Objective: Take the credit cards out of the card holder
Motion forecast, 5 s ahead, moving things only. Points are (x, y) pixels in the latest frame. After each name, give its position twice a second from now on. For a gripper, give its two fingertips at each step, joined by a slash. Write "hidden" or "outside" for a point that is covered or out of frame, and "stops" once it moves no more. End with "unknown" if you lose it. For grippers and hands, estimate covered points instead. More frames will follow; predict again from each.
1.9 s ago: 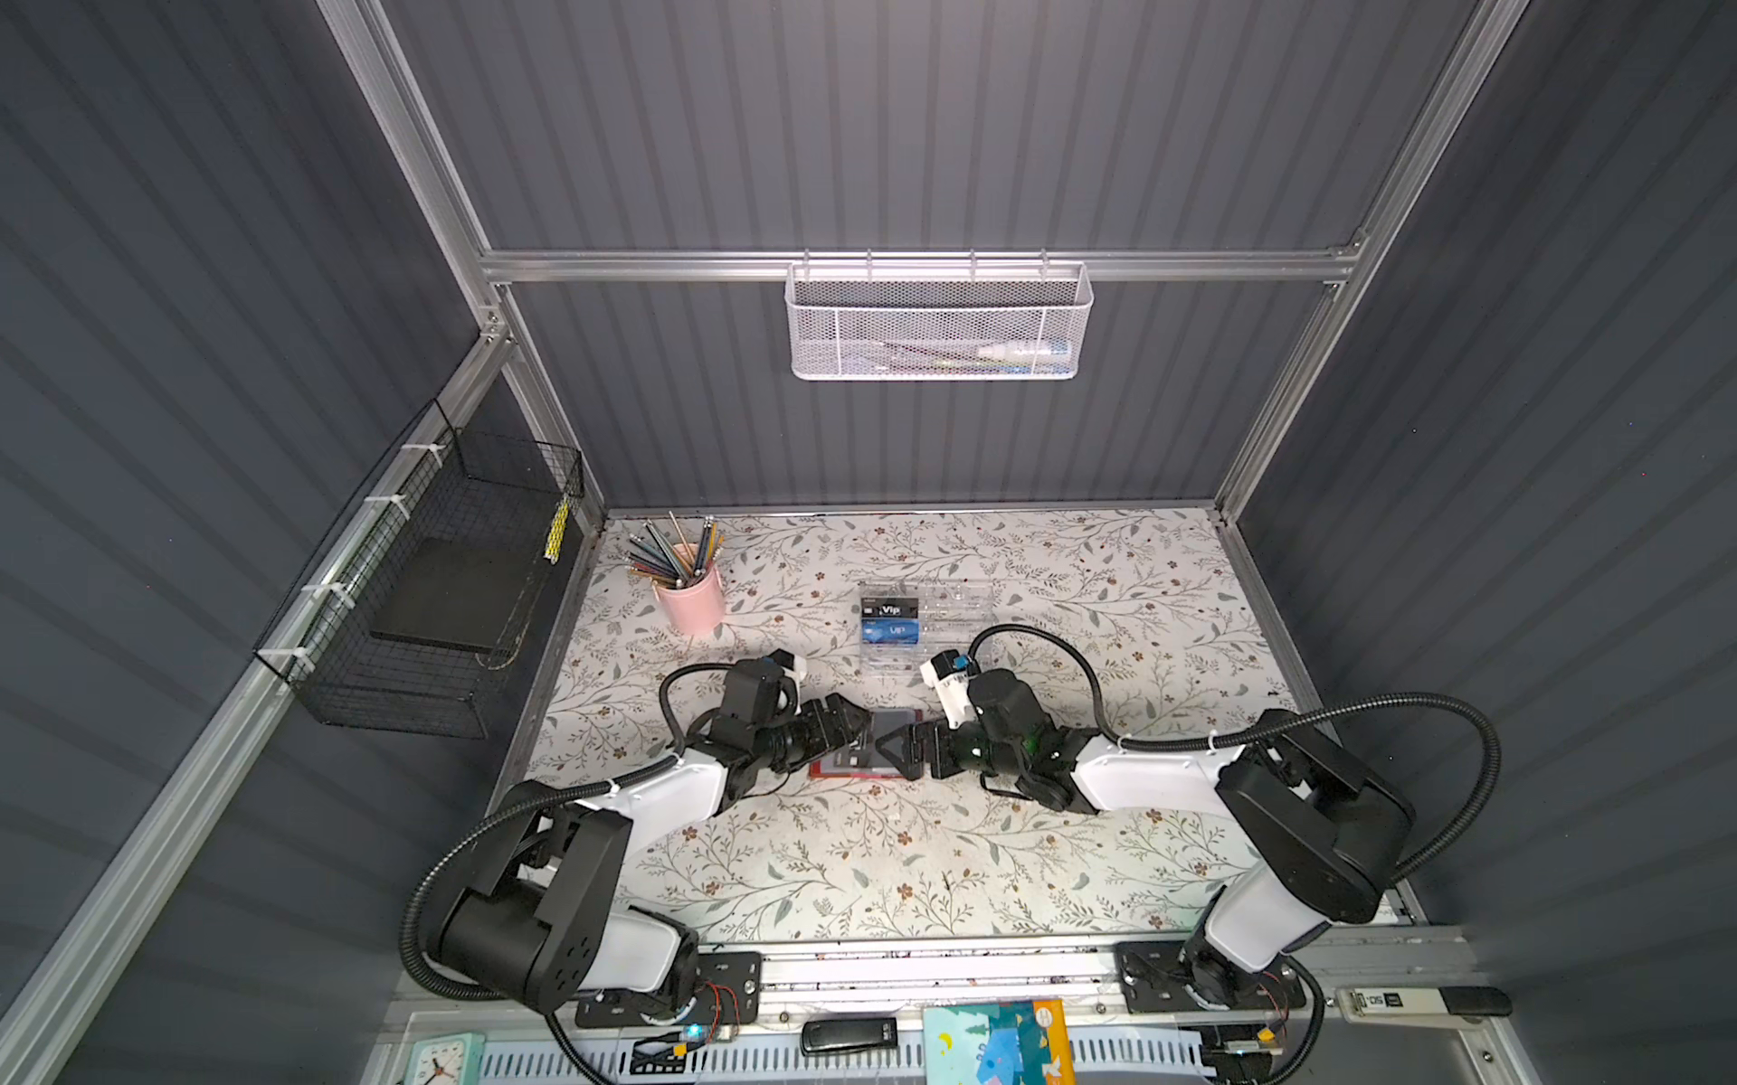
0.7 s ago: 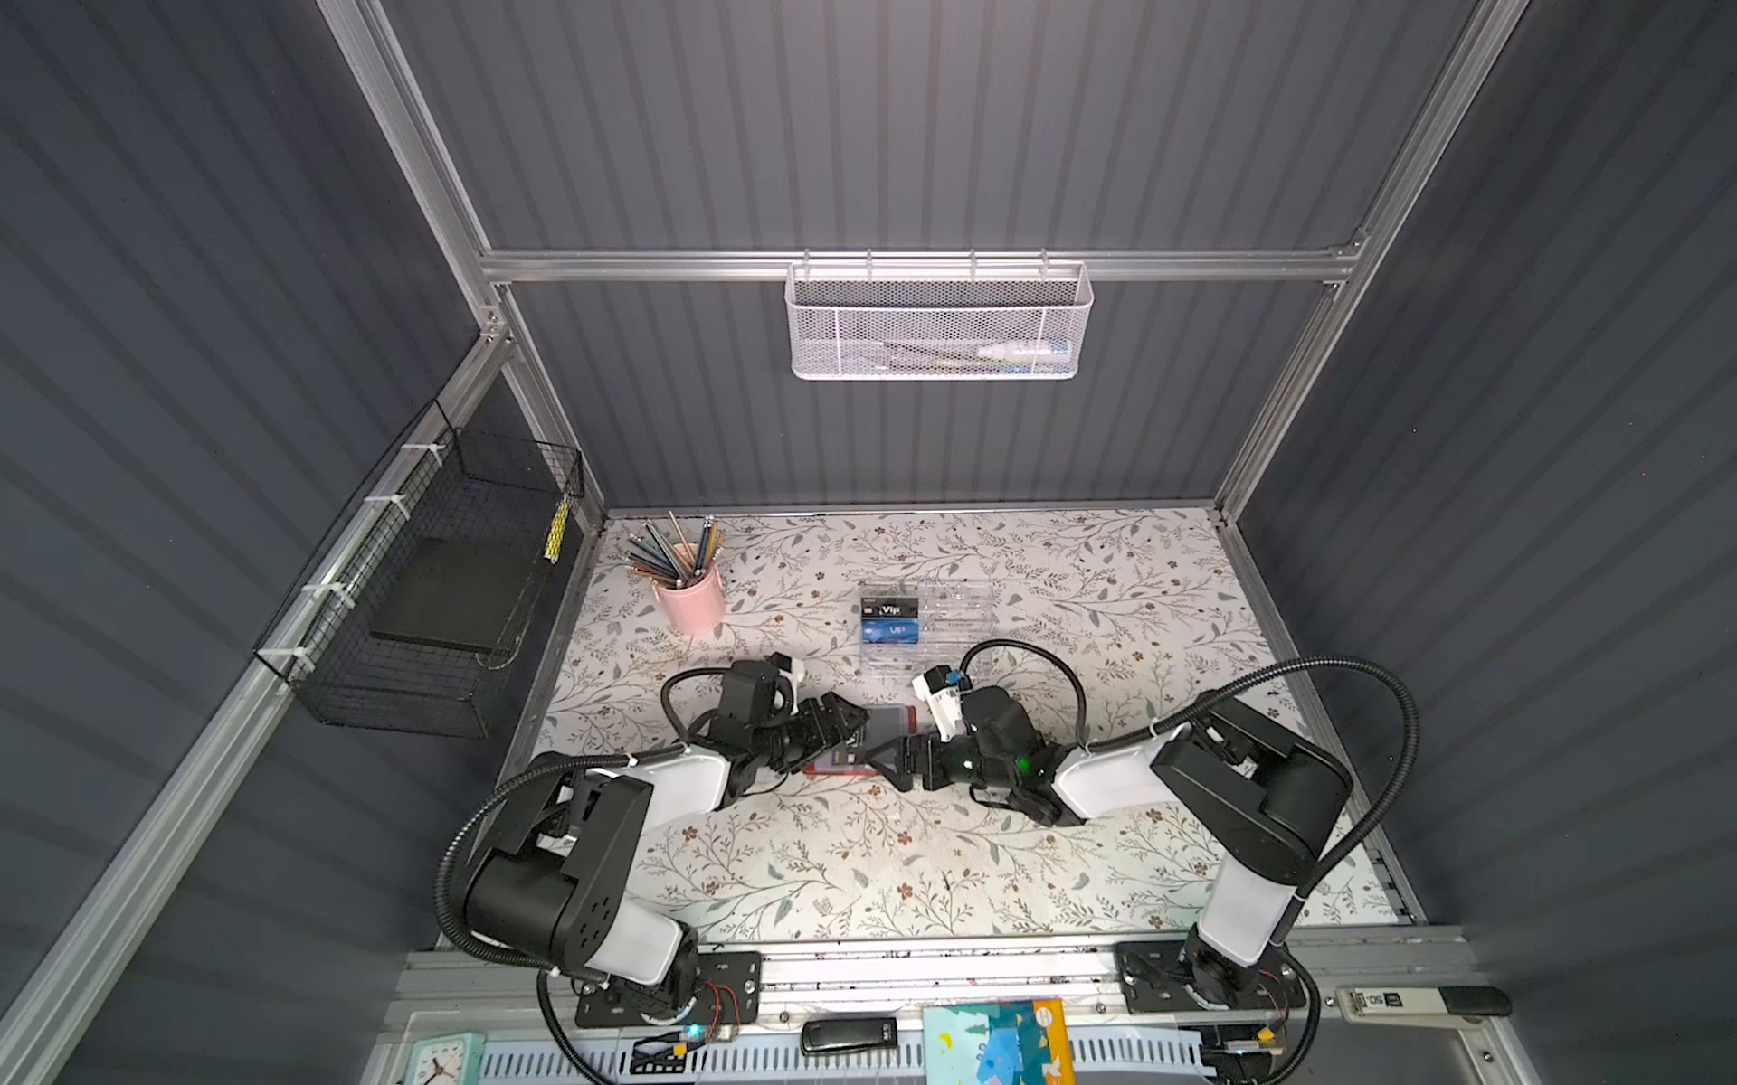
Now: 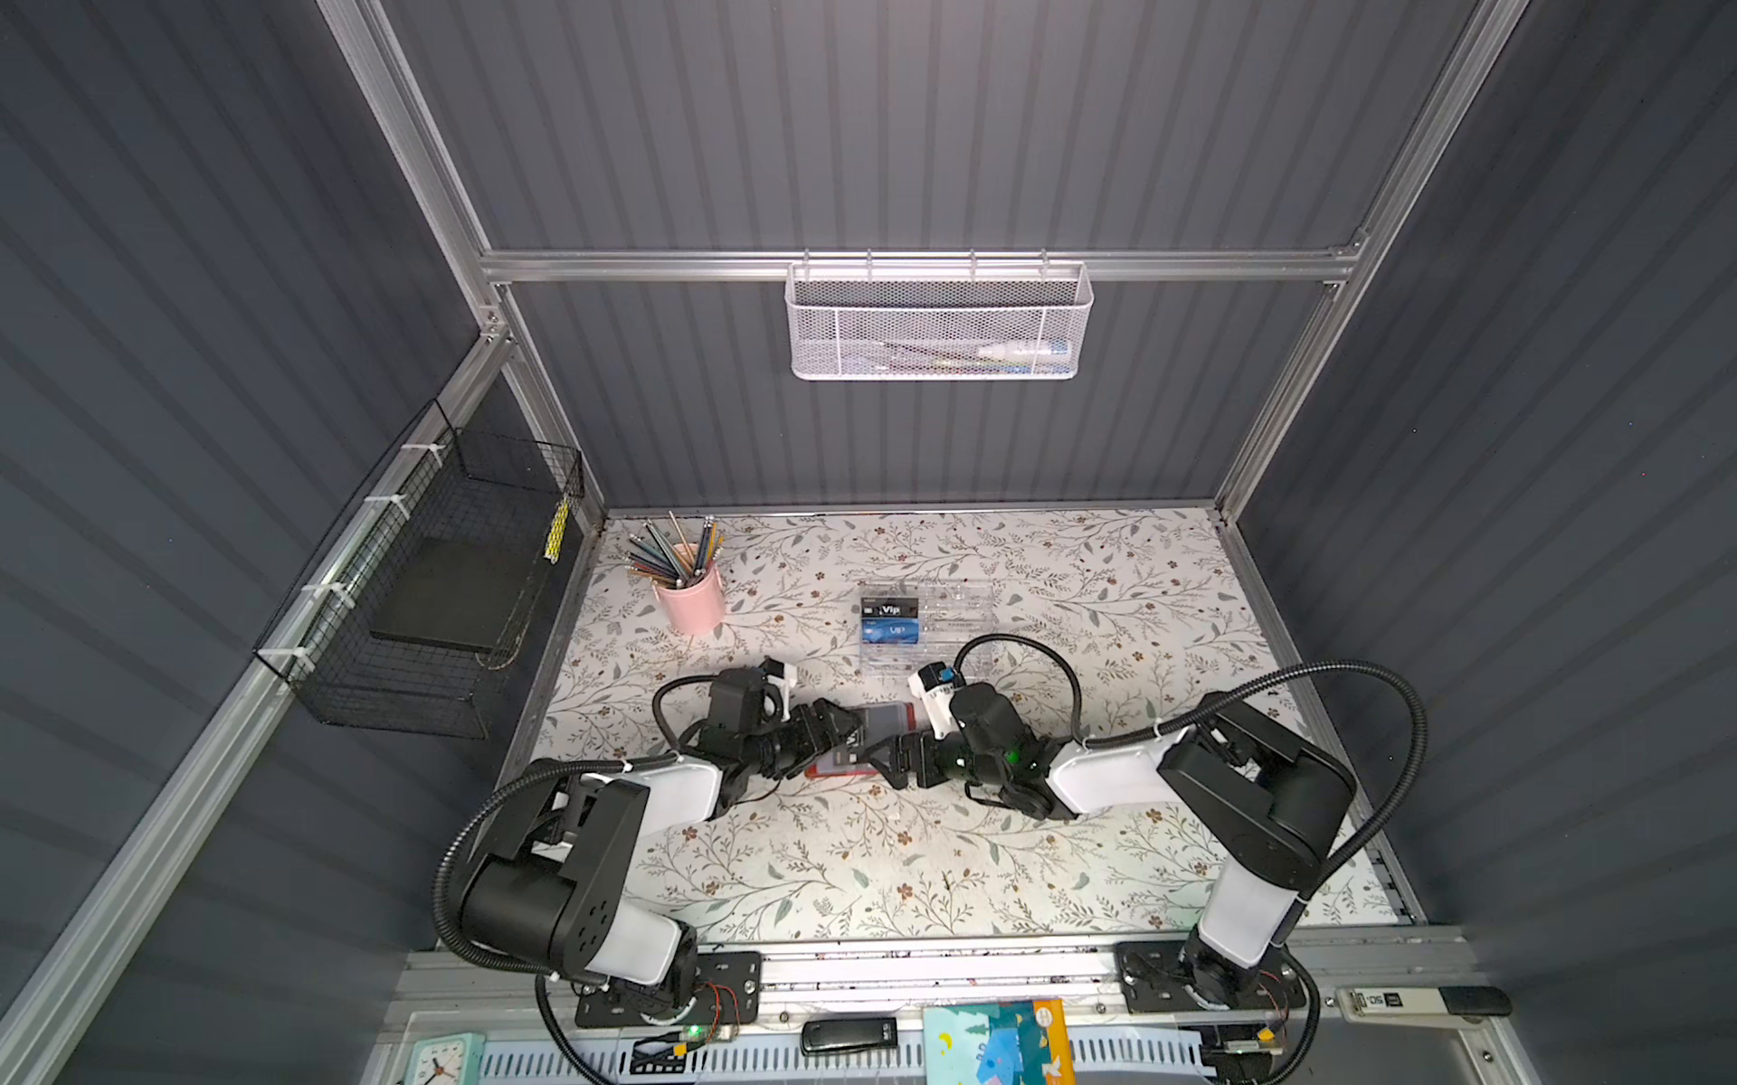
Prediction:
black credit card: (839, 741) (839, 738) (836, 738) (836, 738) (834, 735) (833, 731) (830, 725) (826, 713) (855, 665) (866, 621) (904, 583)
robot's left gripper: (828, 742)/(858, 720) (830, 741)/(859, 719) (832, 740)/(857, 721) (835, 741)/(853, 726) (836, 745)/(847, 735) (839, 738)/(842, 736) (840, 735)/(841, 734) (827, 712)/(828, 711) (847, 667)/(848, 667) (857, 615)/(858, 616) (875, 615)/(875, 617)
robot's right gripper: (868, 754)/(914, 741) (877, 746)/(931, 730) (877, 736)/(936, 718) (874, 731)/(933, 714) (872, 729)/(931, 713) (870, 728)/(929, 712) (867, 731)/(925, 714) (884, 748)/(941, 730) (914, 712)/(974, 695) (962, 689)/(1023, 679) (964, 686)/(1024, 679)

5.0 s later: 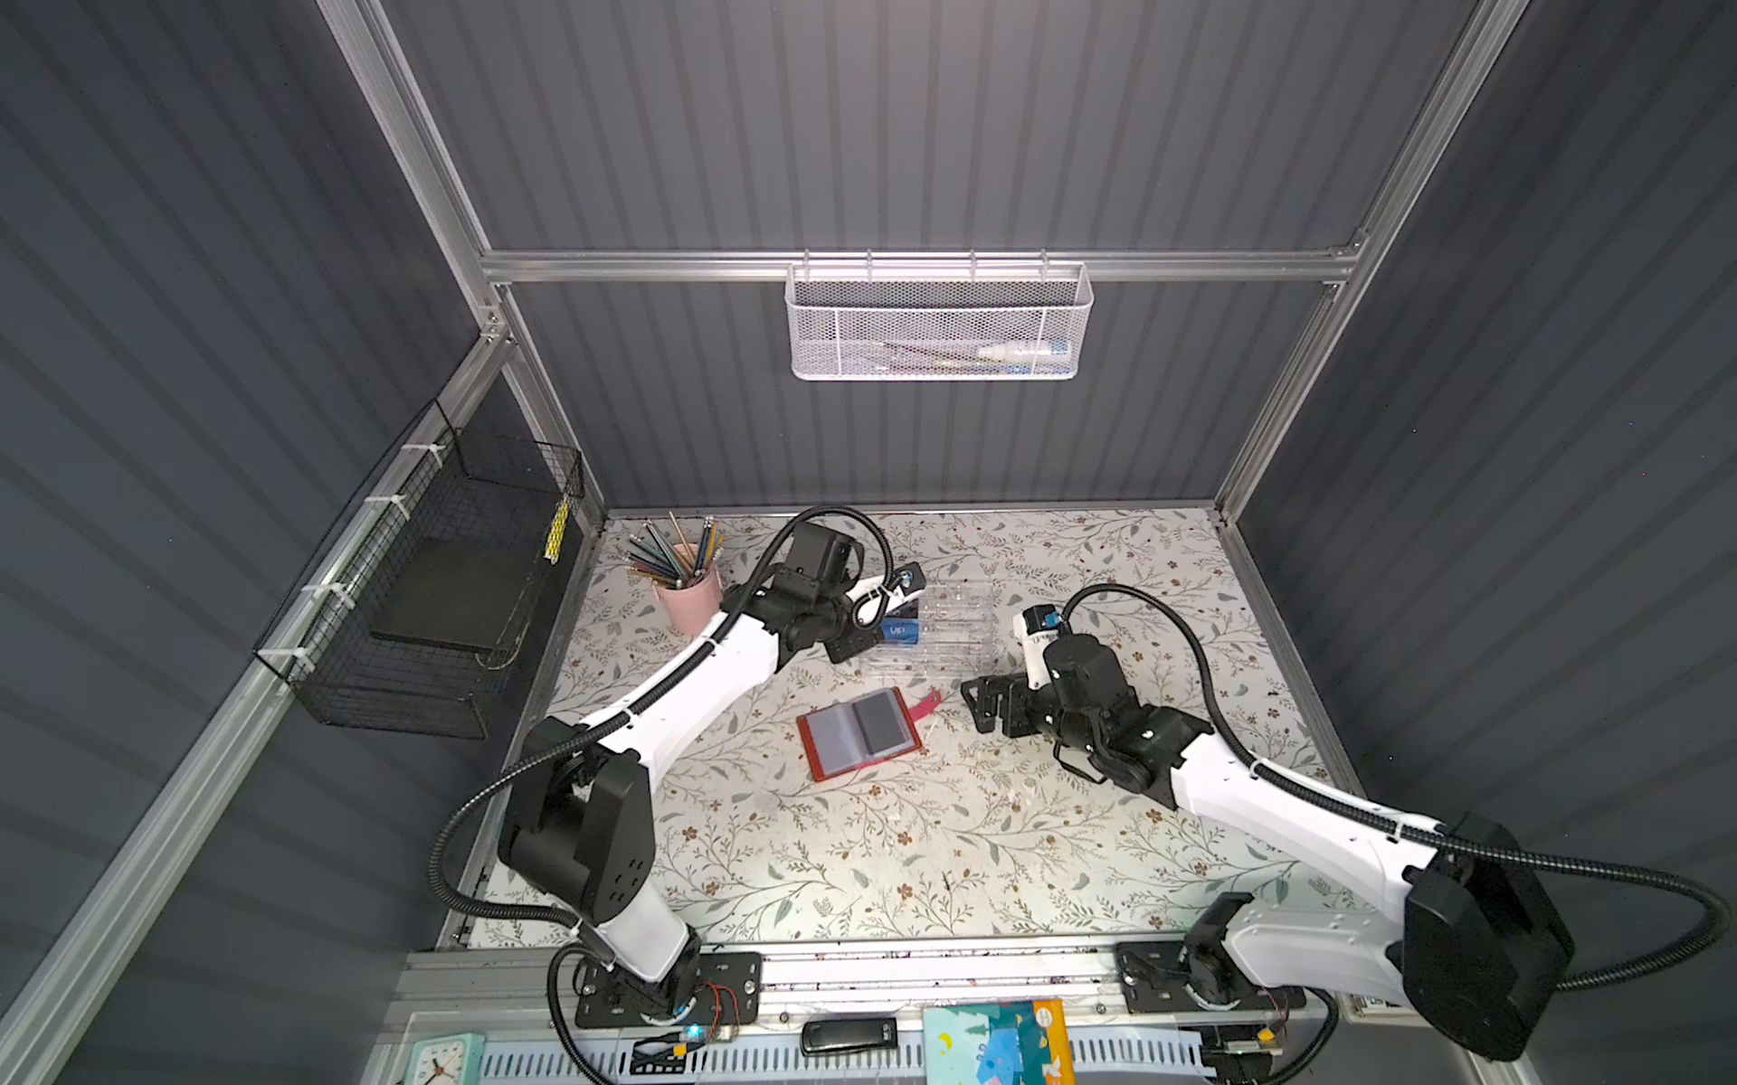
robot's left gripper: (875, 615)/(875, 617) (893, 610)/(893, 612) (884, 598)/(884, 599) (882, 608)/(882, 609) (881, 602)/(881, 603) stops

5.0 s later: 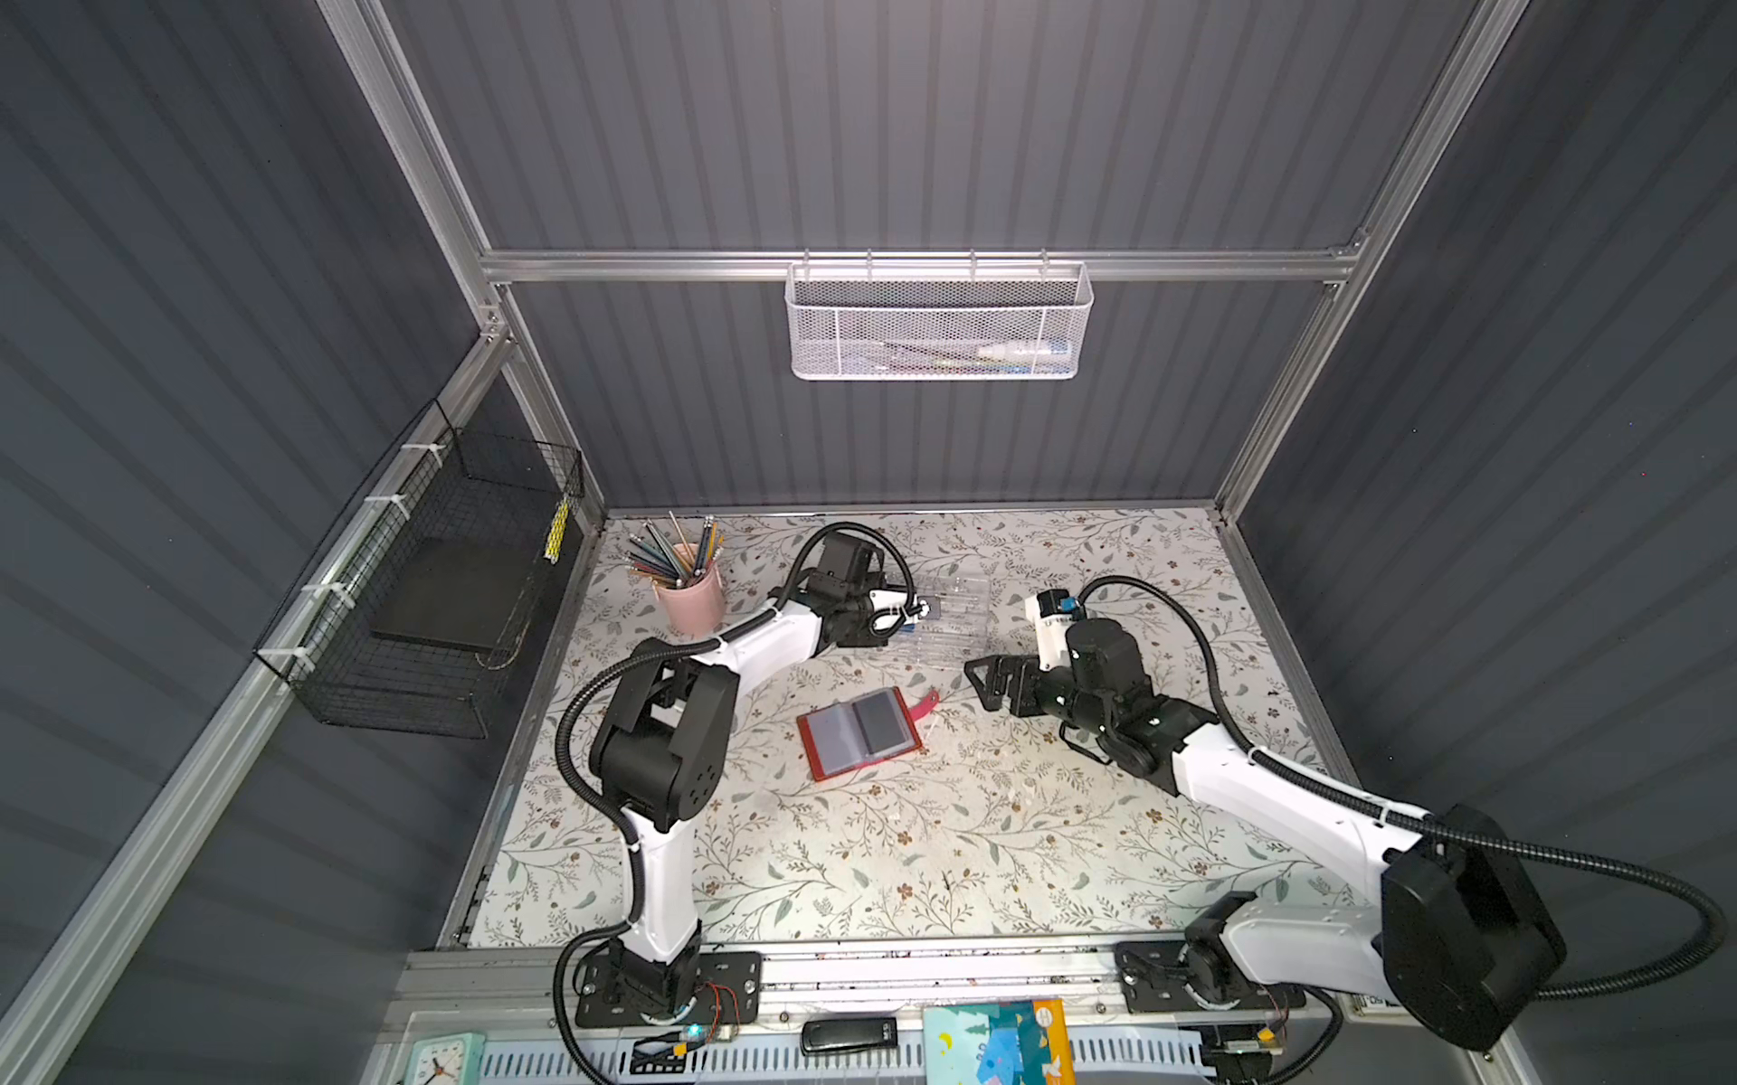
robot's left gripper: (883, 589)/(885, 626) (882, 589)/(884, 631) (881, 577)/(888, 638) (878, 568)/(893, 628) (820, 502)/(876, 541) (767, 582)/(831, 571) (819, 707)/(855, 669) (827, 707)/(859, 667) (825, 721)/(857, 680) stops
robot's right gripper: (968, 666)/(1021, 664) (968, 668)/(1021, 666) (968, 669)/(1020, 667) (968, 667)/(1021, 665) (966, 671)/(1019, 670) (923, 690)/(974, 684) (881, 728)/(930, 715) (866, 744)/(913, 733) stops

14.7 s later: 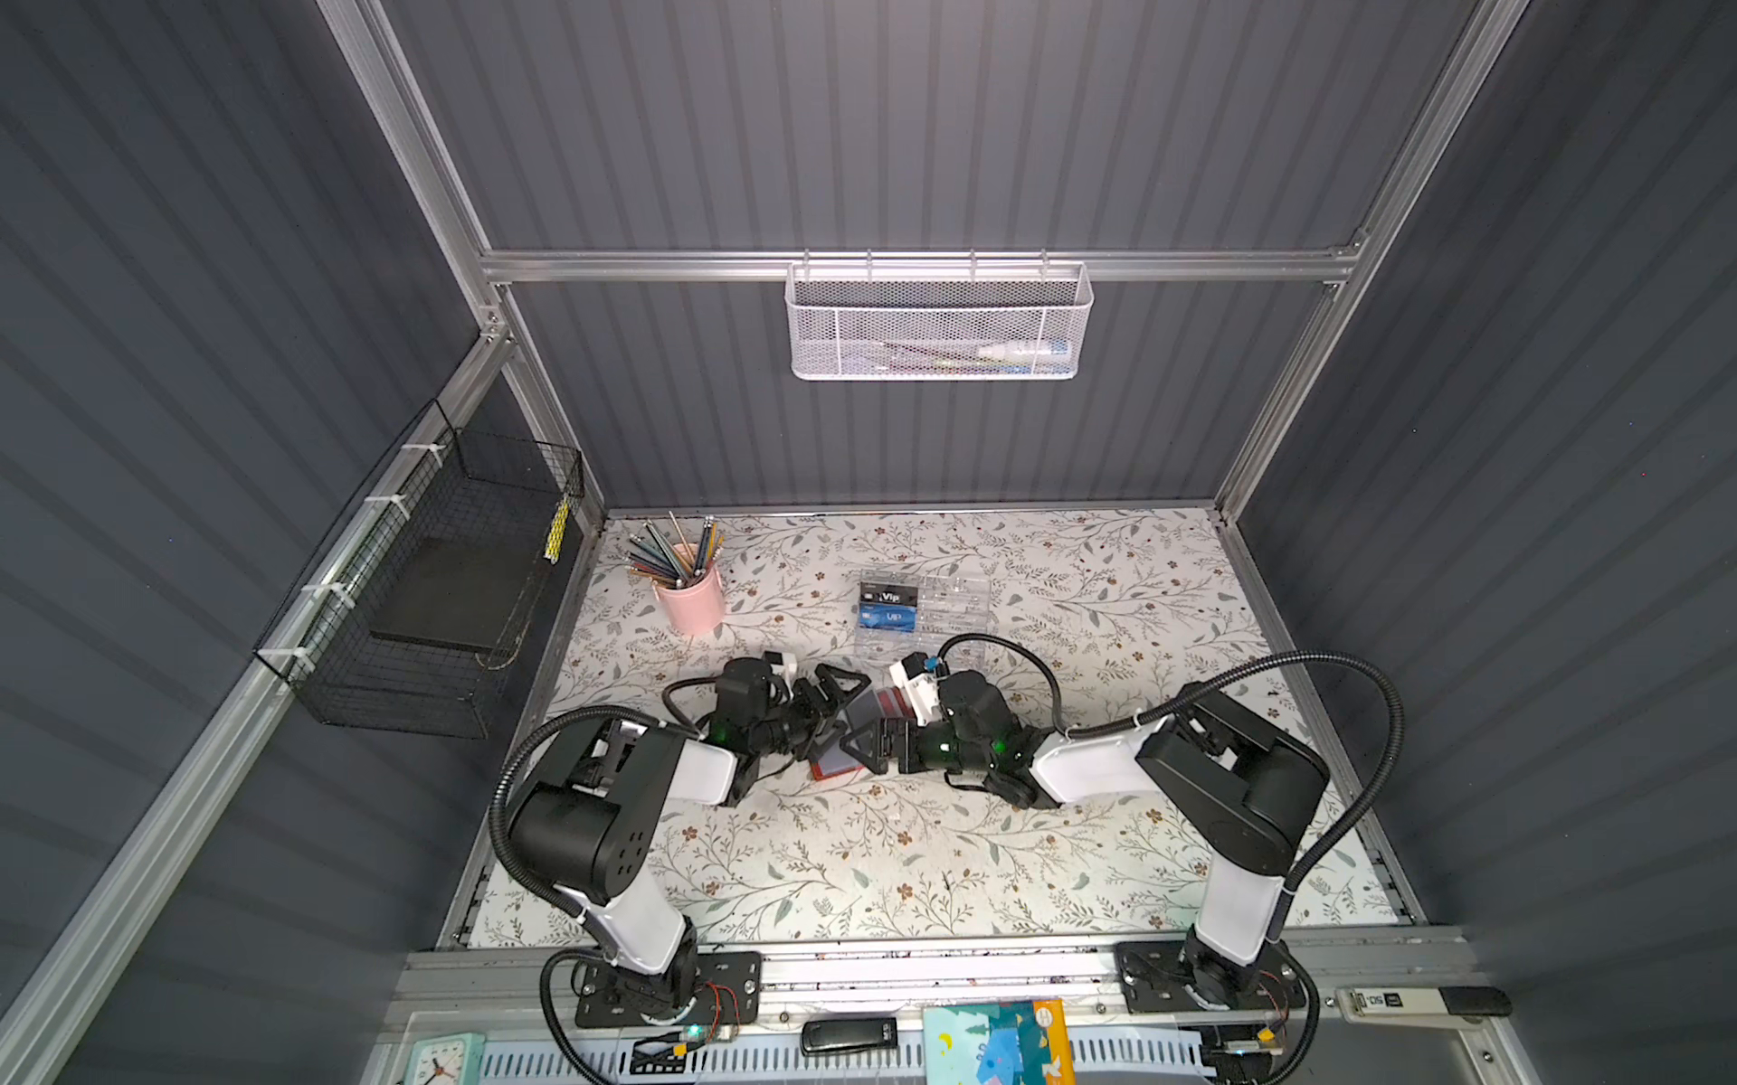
robot's left gripper: (847, 724)/(869, 681) (817, 725)/(840, 679) (799, 724)/(819, 677) (804, 730)/(824, 683) (810, 731)/(828, 684) (809, 728)/(827, 680) (812, 724)/(832, 676) stops
robot's right gripper: (841, 744)/(880, 740) (826, 742)/(864, 736) (809, 762)/(849, 753) (833, 750)/(878, 735) (826, 754)/(871, 742) (827, 742)/(867, 737) (831, 741)/(867, 740) (832, 744)/(865, 745) (836, 742)/(863, 744) (850, 739)/(865, 741) (850, 743)/(862, 745)

